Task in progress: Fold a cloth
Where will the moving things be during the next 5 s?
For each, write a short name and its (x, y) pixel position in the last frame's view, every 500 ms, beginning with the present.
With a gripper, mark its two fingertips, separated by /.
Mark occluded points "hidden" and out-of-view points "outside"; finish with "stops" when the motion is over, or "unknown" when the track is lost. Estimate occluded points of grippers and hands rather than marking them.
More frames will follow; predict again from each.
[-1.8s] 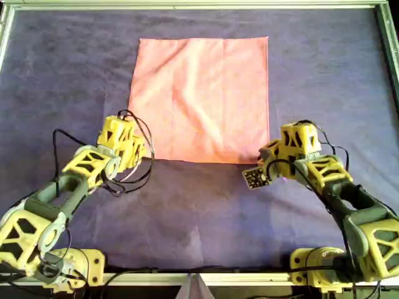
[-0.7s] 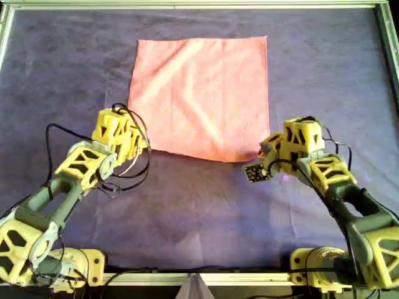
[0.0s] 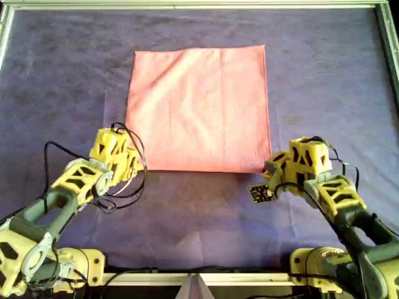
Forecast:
pink cloth: (198, 111) (198, 110) (198, 109) (198, 102) (198, 94) (198, 85) stops
left gripper: (129, 162)/(129, 164) (128, 161)/(128, 163) (129, 157)/(129, 159) (131, 138)/(131, 140) (136, 104)/(136, 106) (134, 75)/(134, 77) (136, 68)/(136, 70) (138, 62)/(137, 70) (129, 55)/(127, 67) (98, 66)/(99, 76) (65, 105)/(71, 116)
right gripper: (264, 169)/(266, 171) (265, 169)/(266, 171) (265, 164)/(266, 166) (262, 136)/(263, 138) (254, 96)/(255, 98) (253, 64)/(254, 66) (254, 60)/(255, 63) (259, 56)/(259, 63) (284, 45)/(283, 55) (318, 43)/(316, 55) (351, 76)/(345, 92)

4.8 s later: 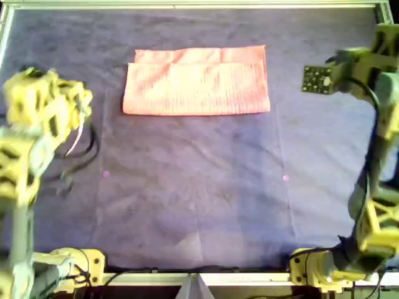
left gripper: (76, 86)/(79, 96) (58, 128)/(66, 141) (72, 147)/(78, 158) (83, 149)/(88, 160) (88, 158)/(92, 169) (88, 158)/(92, 169) (89, 159)/(93, 170) (97, 152)/(100, 163) (106, 145)/(107, 156) (122, 129)/(121, 140) (131, 108)/(130, 119)
right gripper: (329, 60)/(327, 72) (371, 105)/(362, 122) (353, 154)/(347, 166) (321, 146)/(318, 157) (314, 151)/(311, 162) (314, 151)/(311, 162) (313, 151)/(310, 162) (300, 149)/(299, 160) (287, 147)/(288, 157) (276, 130)/(278, 141) (269, 108)/(271, 118)

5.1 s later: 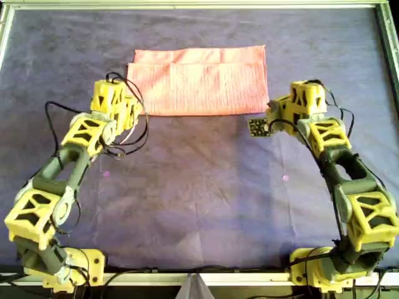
pink cloth: (198, 82) (198, 82) (198, 82) (198, 82) (199, 84) (200, 87) (202, 98) (204, 110) (206, 123) stops
left gripper: (132, 104)/(131, 115) (134, 103)/(133, 114) (137, 98)/(135, 109) (137, 101)/(136, 105) (136, 103)/(136, 106) (135, 107)/(134, 109) (134, 119)/(133, 122) (133, 133)/(132, 138) (132, 148)/(131, 153) (126, 148)/(125, 158) (115, 148)/(117, 158)
right gripper: (268, 103)/(270, 114) (260, 106)/(262, 115) (257, 98)/(260, 108) (258, 100)/(260, 105) (261, 102)/(263, 104) (267, 103)/(268, 105) (271, 113)/(273, 117) (276, 125)/(277, 131) (280, 138)/(281, 145) (287, 142)/(287, 154) (291, 163)/(289, 174)

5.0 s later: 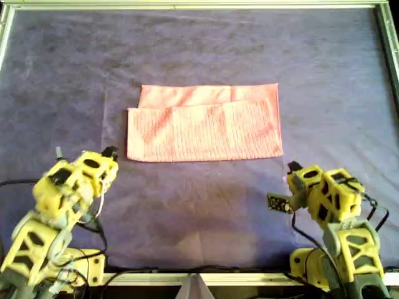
pink cloth: (206, 123) (206, 123) (206, 123) (206, 123) (206, 123) (206, 123) (206, 123) (206, 123) (206, 123) (202, 123) (185, 120)
left gripper: (115, 148)/(117, 158) (113, 153)/(116, 163) (92, 146)/(96, 156) (87, 145)/(92, 155) (87, 145)/(92, 155) (87, 145)/(92, 155) (87, 145)/(92, 155) (87, 145)/(92, 155) (88, 145)/(92, 156) (90, 150)/(94, 160) (93, 157)/(96, 167)
right gripper: (291, 163)/(289, 174) (289, 167)/(287, 178) (285, 171)/(285, 182) (280, 154)/(281, 165) (277, 148)/(280, 157) (275, 145)/(278, 154) (274, 140)/(277, 150) (274, 141)/(277, 149) (275, 137)/(276, 144) (261, 134)/(263, 136) (199, 115)/(200, 118)

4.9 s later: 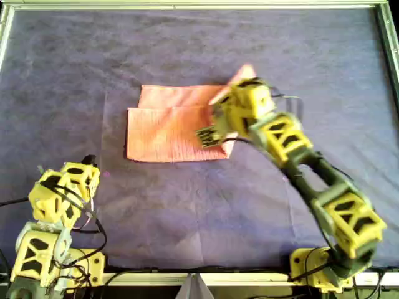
pink cloth: (188, 120) (170, 120) stops
left gripper: (93, 156)/(96, 166) (95, 161)/(97, 171) (95, 161)/(97, 171) (95, 161)/(97, 171) (75, 159)/(77, 170) (66, 163)/(67, 173) (64, 169)/(65, 178) (65, 169)/(67, 178) (67, 168)/(69, 178) (68, 168)/(70, 178) (73, 167)/(74, 177)
right gripper: (213, 111)/(214, 113) (145, 132)/(147, 135) (145, 146)/(147, 149) (136, 119)/(141, 130) (161, 119)/(165, 130) (229, 107)/(231, 121) (327, 89)/(324, 106) (318, 117)/(316, 131) (310, 144)/(307, 156) (315, 145)/(312, 157) (341, 136)/(336, 149)

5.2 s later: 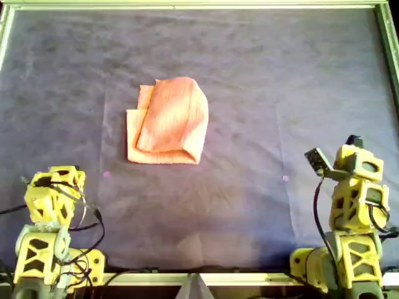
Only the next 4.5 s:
left gripper: (76, 166)/(77, 176) (76, 166)/(77, 176) (76, 175)/(77, 184) (74, 196)/(75, 204) stops
right gripper: (355, 135)/(348, 148) (340, 152)/(335, 164) (315, 178)/(314, 188) stops

